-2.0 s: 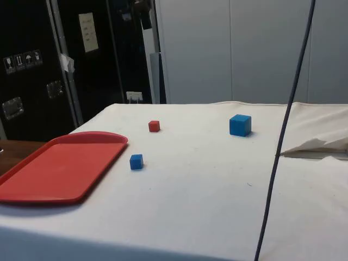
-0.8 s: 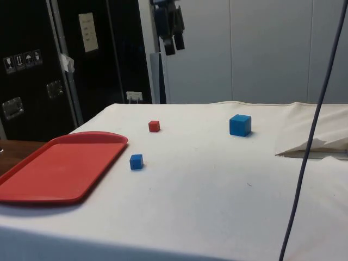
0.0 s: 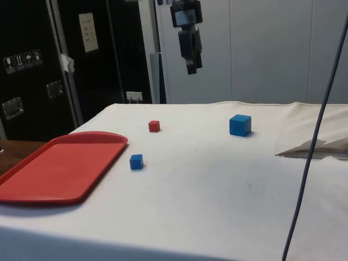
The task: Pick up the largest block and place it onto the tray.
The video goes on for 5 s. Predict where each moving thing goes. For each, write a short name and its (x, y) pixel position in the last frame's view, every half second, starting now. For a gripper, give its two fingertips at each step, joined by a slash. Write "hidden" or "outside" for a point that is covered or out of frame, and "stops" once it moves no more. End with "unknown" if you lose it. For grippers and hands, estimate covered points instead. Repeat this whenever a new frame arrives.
black two-finger gripper: (192, 73)/(198, 67) (198, 79)/(203, 73) (210, 86)/(214, 80) (219, 95)/(223, 87) (221, 105)/(227, 95) (223, 107)/(231, 97) (229, 111)/(239, 101) (235, 117)/(246, 105) (236, 120)/(248, 108) stops

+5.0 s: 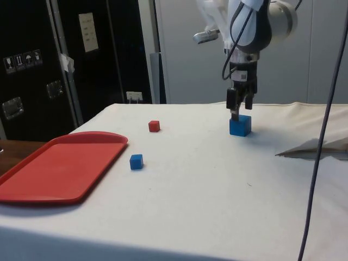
large blue cube: (240, 125) (240, 125) (240, 125) (241, 124) (236, 121) (218, 110) (203, 102) (185, 96) (166, 91) (146, 86) (131, 86)
black two-finger gripper: (235, 120)/(249, 108) (237, 123)/(251, 111) (234, 126)/(247, 113) (237, 128)/(246, 118) (233, 125)/(241, 115) (214, 114)/(223, 104) (199, 105)/(208, 95) (182, 99)/(191, 89) (162, 95)/(172, 84) (142, 89)/(153, 79) (127, 91)/(138, 80)

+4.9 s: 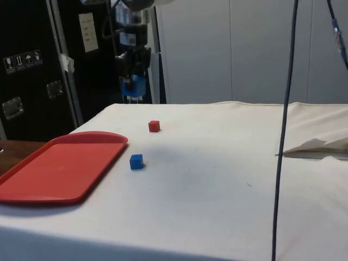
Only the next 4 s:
large blue cube: (134, 86) (122, 89) (118, 96) (110, 106) (97, 119) (87, 136) (84, 150) (83, 154) (83, 154)
black two-finger gripper: (129, 90)/(140, 79) (117, 93)/(128, 82) (114, 100)/(124, 89) (106, 111)/(115, 99) (93, 125)/(102, 112) (83, 141)/(91, 129) (81, 156)/(89, 143) (76, 159)/(89, 143) (71, 148)/(86, 133)

